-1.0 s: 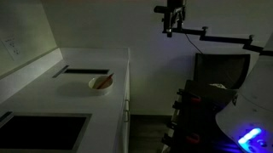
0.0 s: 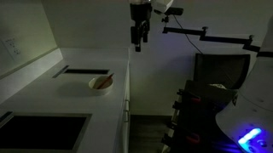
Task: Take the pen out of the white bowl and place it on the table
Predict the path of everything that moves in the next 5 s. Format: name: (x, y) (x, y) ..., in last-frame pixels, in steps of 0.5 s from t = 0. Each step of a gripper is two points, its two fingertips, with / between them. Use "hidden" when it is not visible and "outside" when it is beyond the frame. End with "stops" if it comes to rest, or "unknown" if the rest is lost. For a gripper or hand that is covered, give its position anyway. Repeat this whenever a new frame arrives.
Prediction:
red pen: (105, 81) (105, 81) (105, 81) (105, 81) (105, 81) (106, 82) (108, 78) (111, 75) (113, 73) (111, 78) (110, 81)
gripper: (144, 42)/(138, 51) (109, 60)/(107, 72) (103, 70)/(107, 80) (104, 74)/(108, 81) (106, 78)/(109, 84) (106, 81)/(107, 82) (106, 73)/(106, 75) (116, 65)/(116, 67) (113, 73)/(112, 75) (112, 76)/(110, 77) (114, 76)/(109, 78)

